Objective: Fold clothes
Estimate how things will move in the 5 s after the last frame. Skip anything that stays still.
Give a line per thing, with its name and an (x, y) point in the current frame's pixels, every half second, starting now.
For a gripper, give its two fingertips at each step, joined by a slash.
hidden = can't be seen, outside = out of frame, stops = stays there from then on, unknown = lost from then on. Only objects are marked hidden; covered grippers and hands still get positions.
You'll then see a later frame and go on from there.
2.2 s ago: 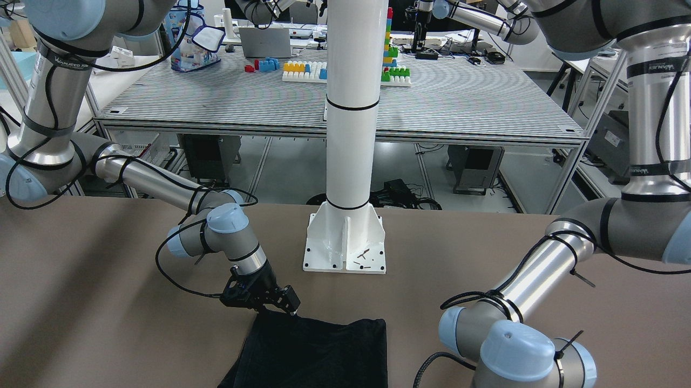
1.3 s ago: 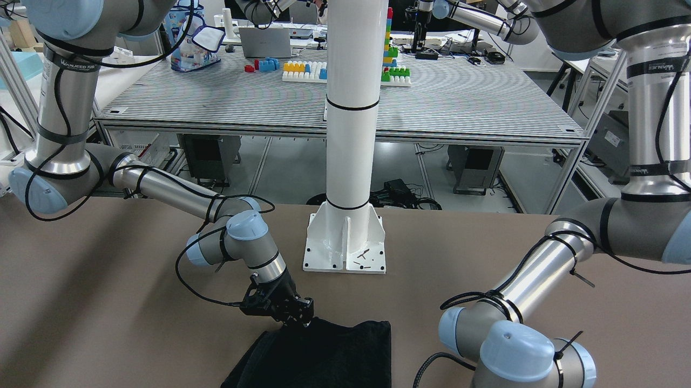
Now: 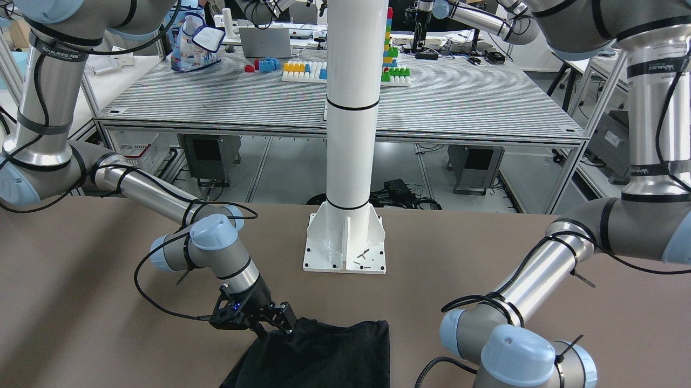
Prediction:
left gripper: (289, 333)/(266, 337) (283, 329)/(252, 335) (285, 335)/(254, 340) (286, 340)/(258, 345) (285, 341)/(270, 344) (284, 337)/(274, 340) stops
right gripper: outside outside outside outside outside outside outside outside (360, 330)/(388, 338) (365, 322)/(393, 330) (369, 317)/(388, 323)

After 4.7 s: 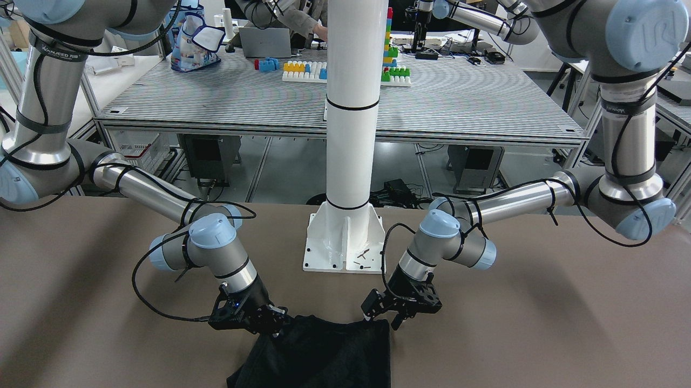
black garment: (316, 358) (315, 357) (313, 355) (306, 345) (299, 338) (299, 344) (298, 349) (300, 364) (302, 381) (295, 386) (296, 386)
left gripper: (279, 334)/(273, 336) (278, 335)/(273, 337) (276, 333)/(271, 336) (263, 314)/(258, 316) (252, 300)/(247, 302) (249, 313)/(244, 316) (247, 327)/(241, 329) (244, 352)/(239, 354) (242, 380)/(236, 382) outside outside
right gripper: (367, 319)/(394, 328) (370, 316)/(386, 321) (373, 312)/(378, 315) (378, 298)/(383, 300) (382, 287)/(386, 289) (381, 295)/(386, 298) (380, 303)/(386, 306) (374, 337)/(380, 341) (367, 379)/(373, 382) outside outside

